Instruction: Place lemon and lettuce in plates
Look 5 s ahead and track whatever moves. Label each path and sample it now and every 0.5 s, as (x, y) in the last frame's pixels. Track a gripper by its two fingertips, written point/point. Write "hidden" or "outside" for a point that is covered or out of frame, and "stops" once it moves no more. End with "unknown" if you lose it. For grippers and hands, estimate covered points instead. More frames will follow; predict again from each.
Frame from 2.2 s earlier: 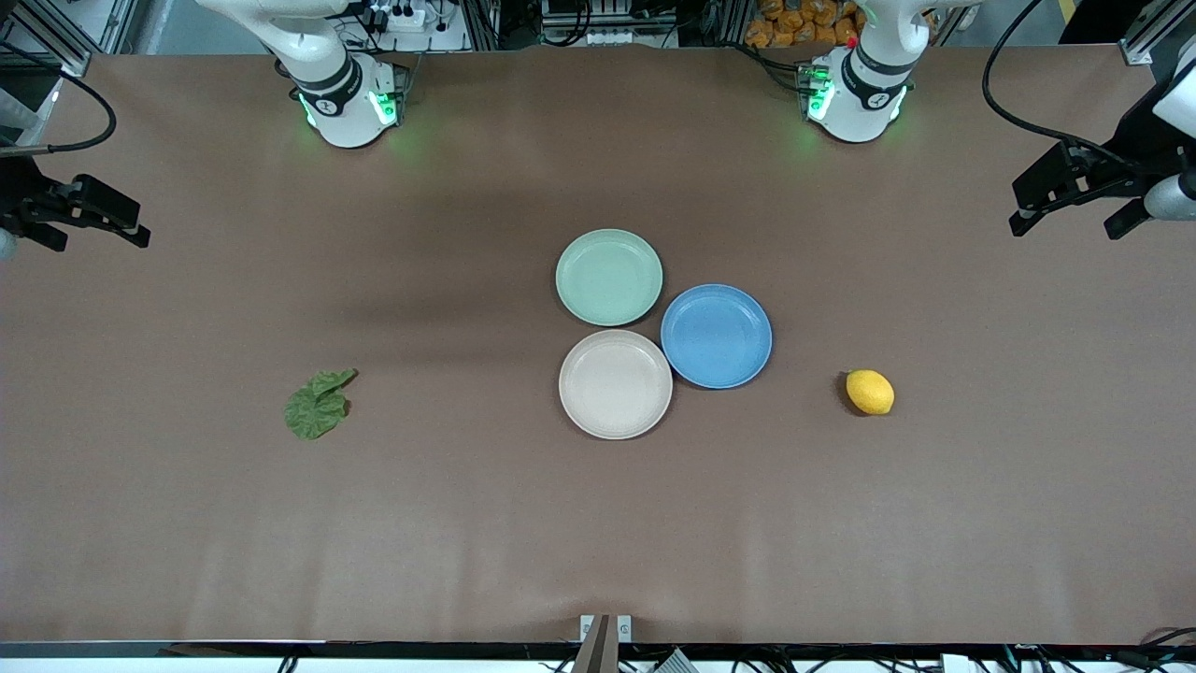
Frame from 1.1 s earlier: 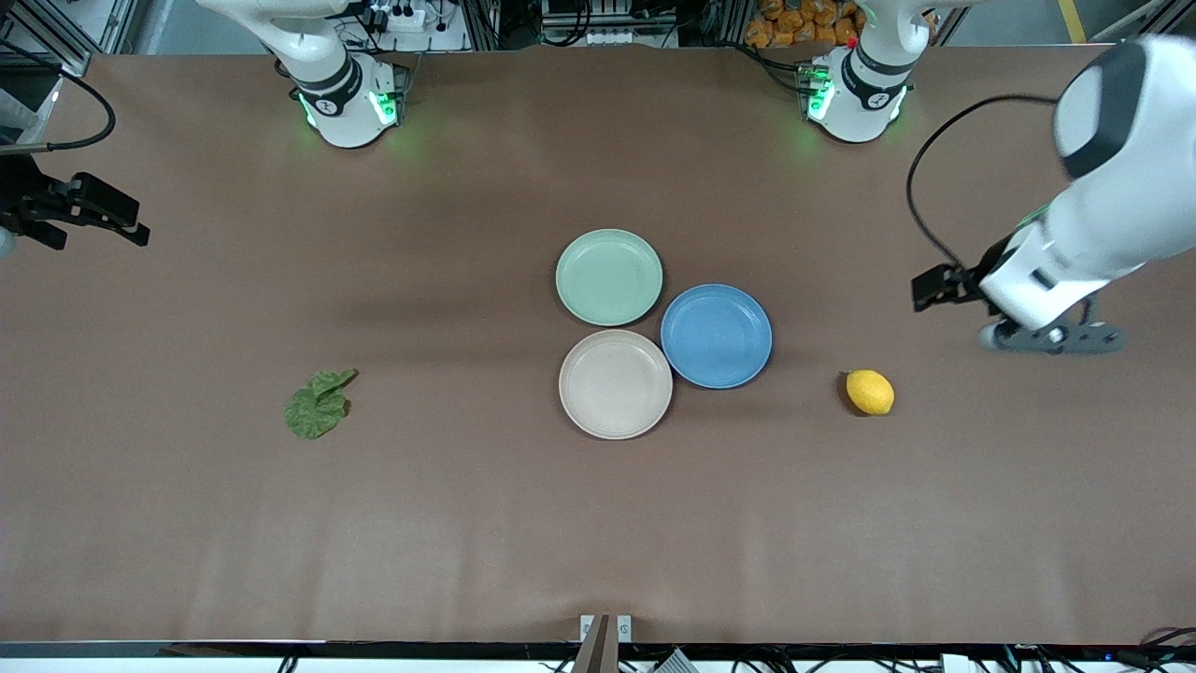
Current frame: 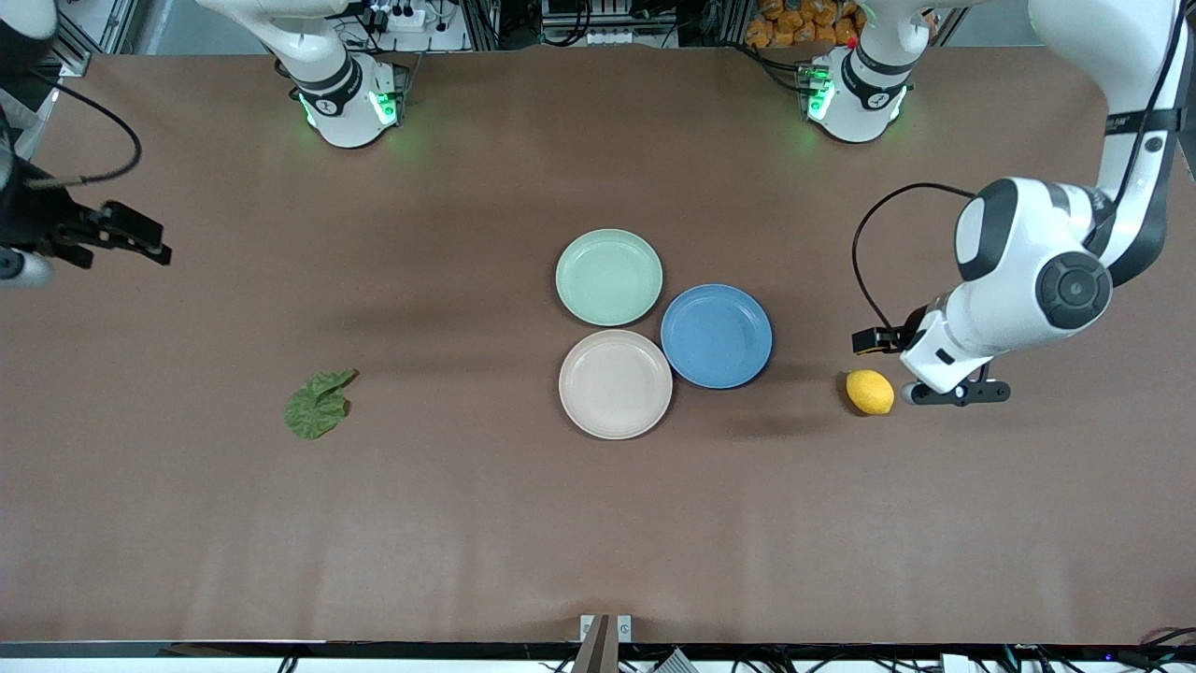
yellow lemon: (869, 393) (869, 393) (869, 393) (868, 393) (862, 400) (845, 421) (807, 433) (737, 438) (685, 436) (633, 408) (624, 412)
green lettuce leaf: (320, 404) (320, 404) (320, 404) (320, 404) (320, 404) (320, 404) (328, 402) (354, 391) (441, 351) (537, 286) (585, 268)
robot's left gripper: (860, 350)/(915, 347) (858, 365)/(910, 360) (864, 389)/(913, 379) (849, 396)/(895, 384) (845, 400)/(878, 389) (822, 430)/(856, 417) (793, 440)/(827, 425) (718, 444)/(750, 427) (660, 441)/(691, 425) (611, 407)/(642, 394) (604, 404)/(643, 388)
robot's right gripper: (95, 262)/(167, 258) (151, 301)/(215, 298) (186, 319)/(245, 317) (230, 362)/(282, 361) (271, 398)/(318, 399) (301, 401)/(338, 402) (325, 405)/(326, 405) (351, 386)/(352, 386) (435, 346)/(437, 346) (540, 270)/(542, 270) (588, 238)/(589, 239)

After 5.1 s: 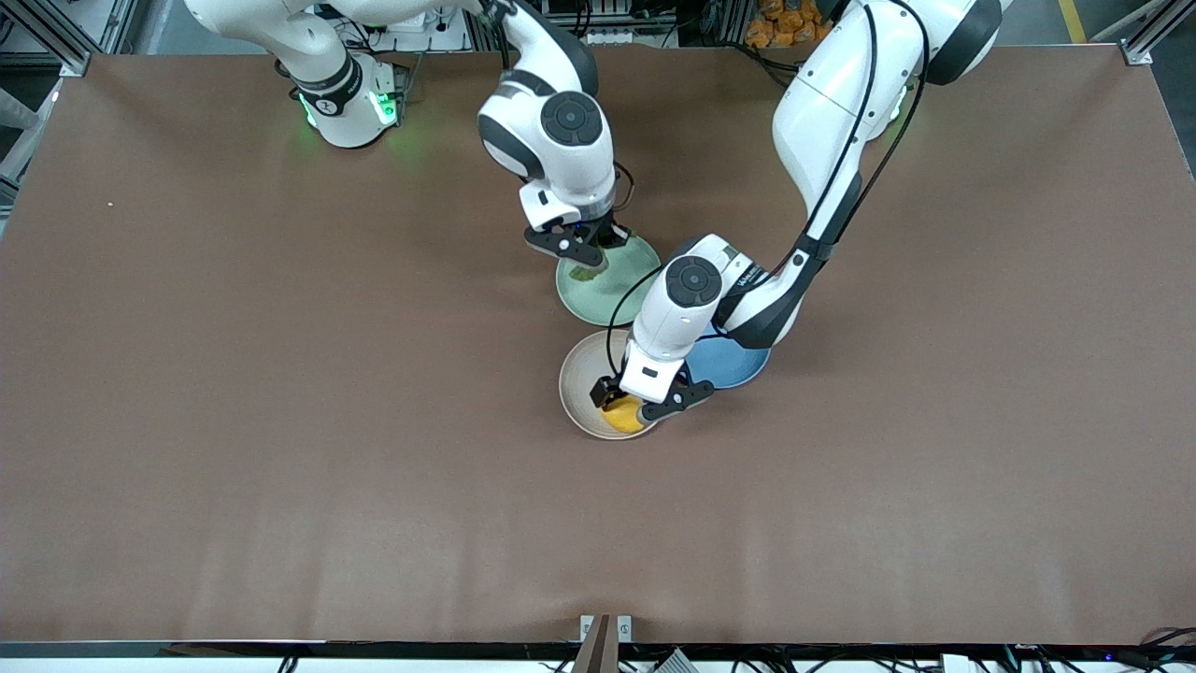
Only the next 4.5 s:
green lettuce leaf: (596, 264) (604, 288) stops
robot's left gripper: (603, 406)/(646, 389) (635, 431)/(677, 409) (688, 444)/(732, 418) (778, 445)/(828, 425) (854, 434)/(902, 408) (868, 380)/(917, 352) (889, 330)/(944, 312) (958, 301)/(1025, 290) (990, 273)/(1069, 267) (989, 257)/(1071, 256)
robot's right gripper: (595, 247)/(596, 248) (593, 267)/(610, 274) (560, 251)/(608, 272) (459, 239)/(518, 256) (282, 237)/(352, 245) (161, 257)/(236, 261) (49, 245)/(130, 243) (30, 239)/(113, 235) stops

